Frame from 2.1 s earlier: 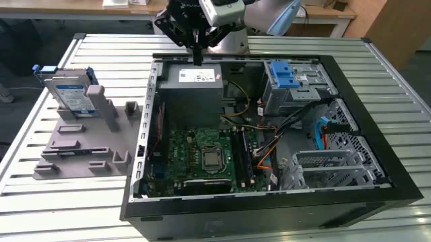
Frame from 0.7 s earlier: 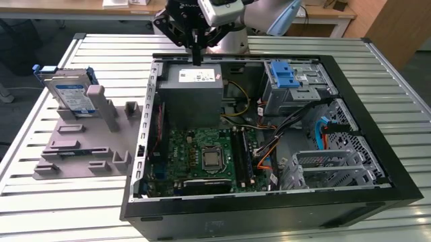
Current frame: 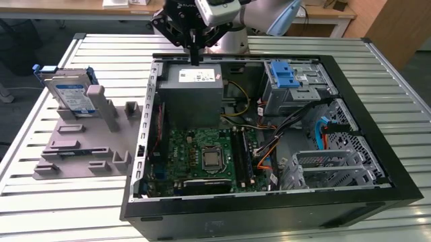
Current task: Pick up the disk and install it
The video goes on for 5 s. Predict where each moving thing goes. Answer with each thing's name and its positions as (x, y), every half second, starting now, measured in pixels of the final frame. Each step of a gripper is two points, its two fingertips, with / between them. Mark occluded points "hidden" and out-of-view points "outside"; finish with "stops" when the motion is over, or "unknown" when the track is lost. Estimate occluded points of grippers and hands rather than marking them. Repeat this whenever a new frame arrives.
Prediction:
gripper: (197, 64)/(196, 64) (195, 64)/(195, 64) (194, 64)/(194, 64) (193, 64)/(193, 64) (193, 64)/(193, 64) (192, 64)/(192, 64) (187, 64)/(186, 64) (181, 63)/(180, 63) (180, 63)/(180, 63) (177, 63)/(177, 63) (172, 62)/(172, 62)

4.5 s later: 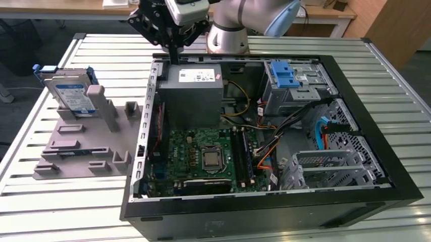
gripper: (177, 63)/(177, 63) (172, 62)/(172, 62) (167, 61)/(167, 61) (166, 61)/(166, 61) (165, 61)/(165, 61) (161, 60)/(161, 60) (157, 58)/(157, 58) (154, 58)/(154, 58) (150, 57)/(149, 57) (144, 57)/(143, 56) (137, 57)/(137, 57)

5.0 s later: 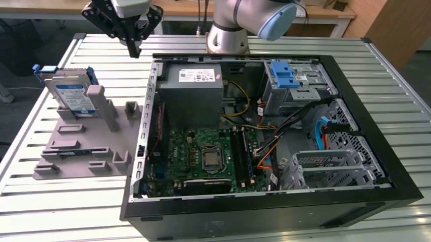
gripper: (137, 57)/(137, 57) (131, 57)/(130, 57) (124, 57)/(124, 57) (118, 57)/(118, 57) (113, 57)/(113, 57) (108, 57)/(107, 57) (103, 57)/(102, 57) (98, 57)/(98, 57) (94, 58)/(94, 58) (90, 58)/(90, 58) (86, 58)/(86, 58)

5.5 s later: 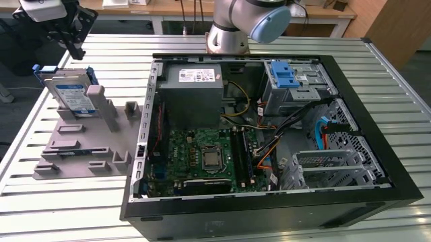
gripper: (81, 59)/(81, 59) (75, 59)/(75, 59) (70, 59)/(69, 59) (65, 60)/(64, 60) (60, 61)/(60, 61) (56, 62)/(56, 62) (51, 61)/(51, 61) (46, 61)/(46, 61) (44, 61)/(43, 61) stops

